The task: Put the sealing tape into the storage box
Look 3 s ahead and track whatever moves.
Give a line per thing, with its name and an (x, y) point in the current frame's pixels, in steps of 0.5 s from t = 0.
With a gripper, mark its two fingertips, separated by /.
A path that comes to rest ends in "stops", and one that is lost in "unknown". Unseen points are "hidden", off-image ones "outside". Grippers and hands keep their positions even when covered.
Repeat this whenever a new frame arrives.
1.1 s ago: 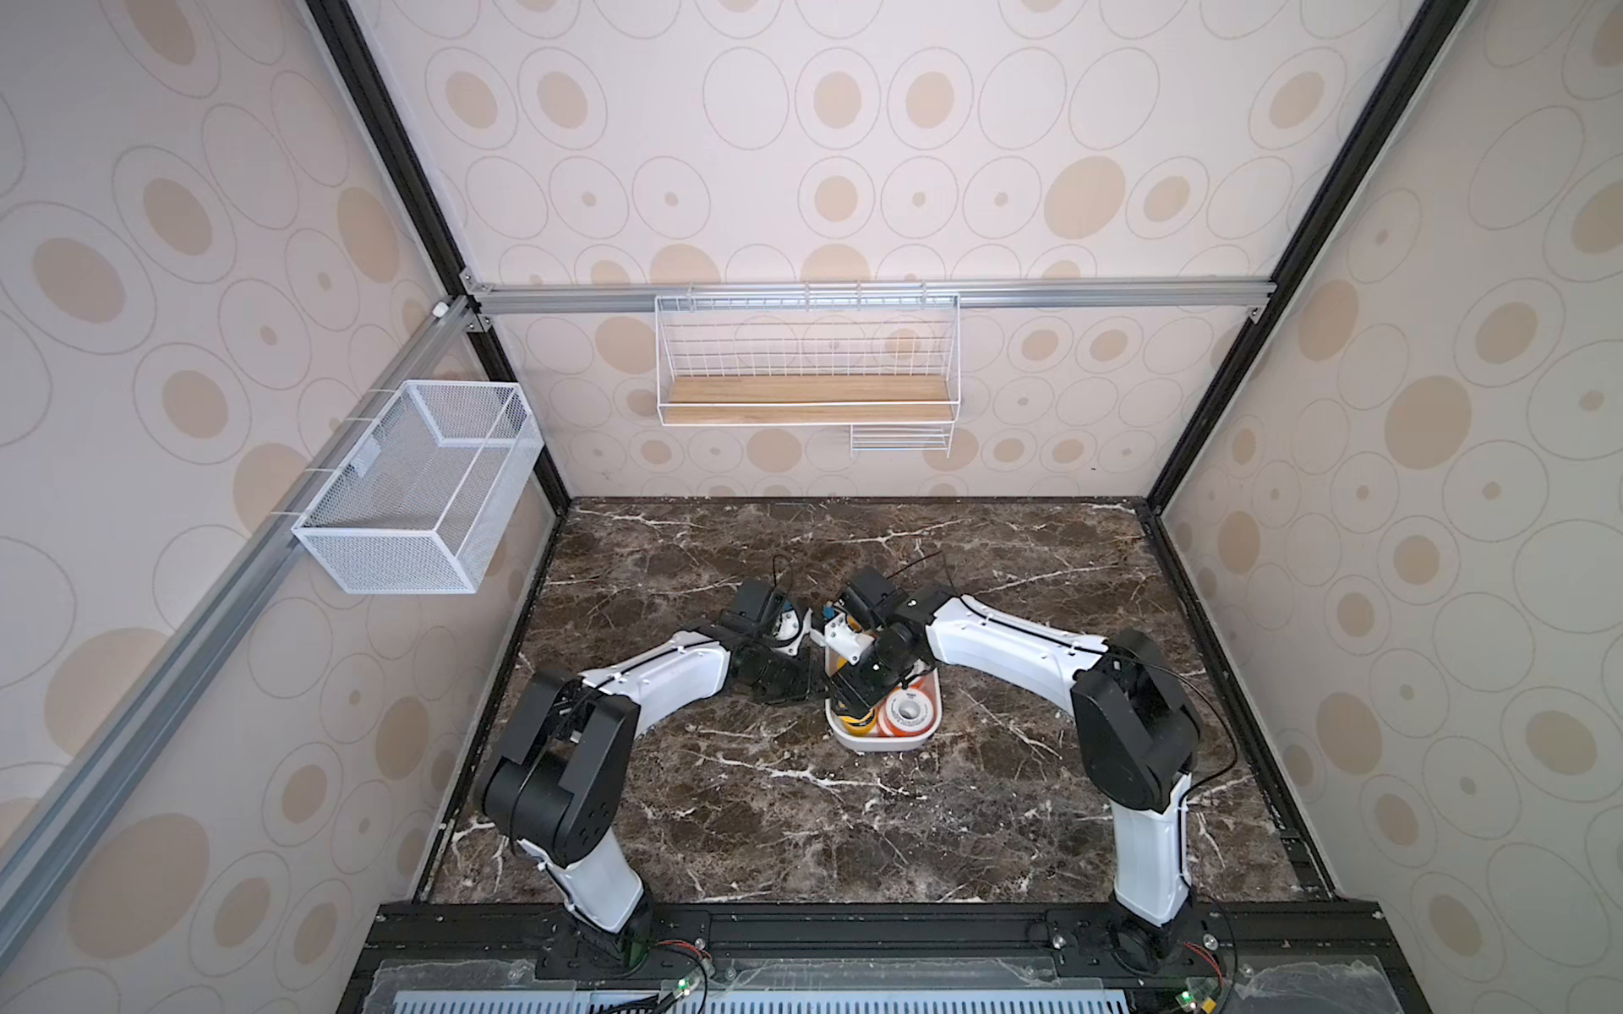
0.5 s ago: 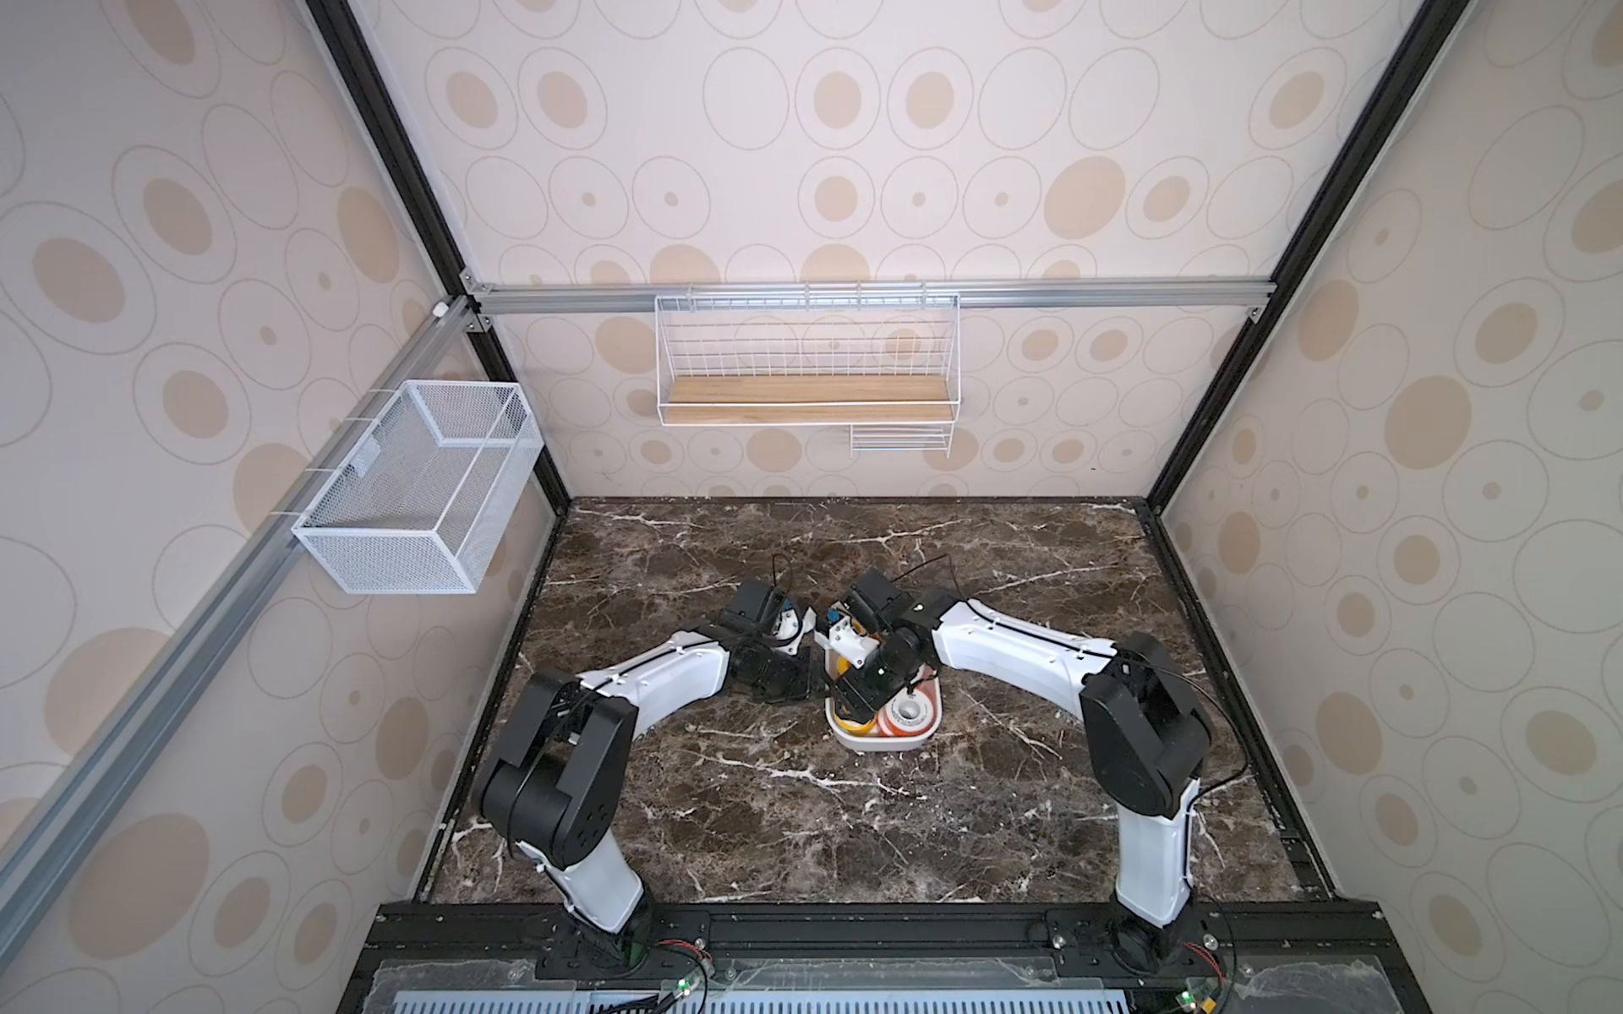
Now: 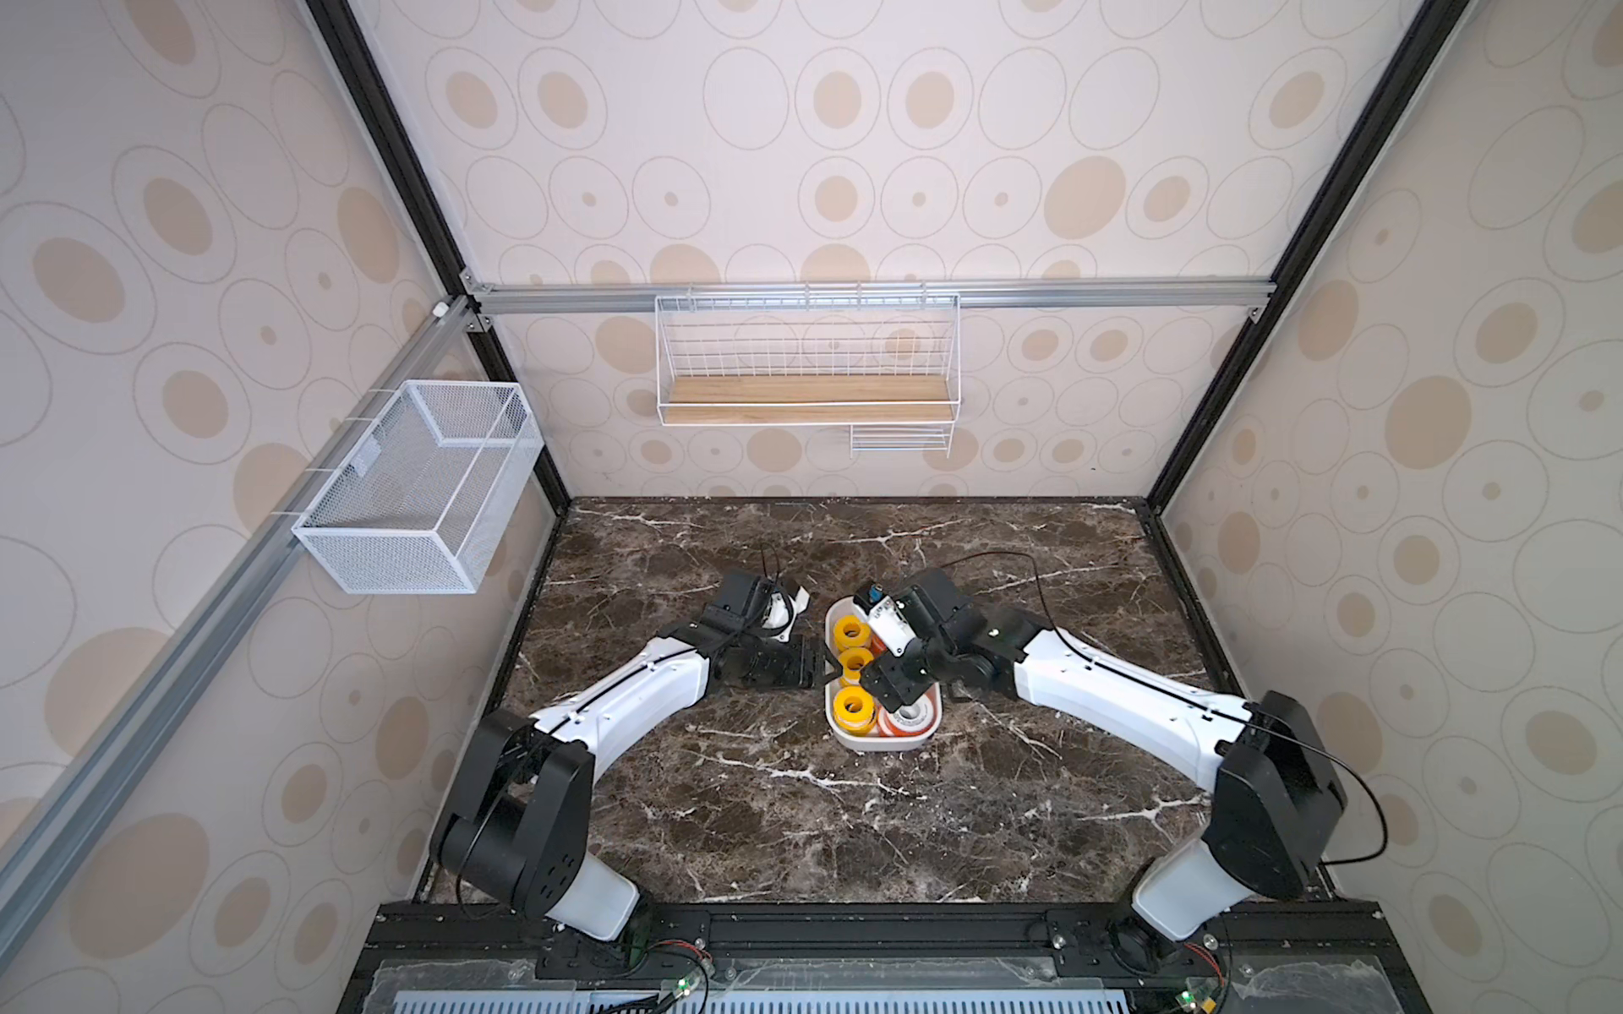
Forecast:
robot's left gripper: (810, 676)/(842, 675) (748, 610)/(797, 615) (631, 612)/(700, 609) (578, 638)/(645, 625) (582, 649)/(646, 638) (610, 641)/(670, 637) (615, 638)/(676, 636)
robot's right gripper: (862, 684)/(901, 656) (956, 624)/(1014, 600) (1056, 602)/(1119, 594) (1084, 622)/(1150, 622) (1069, 643)/(1135, 644) stops

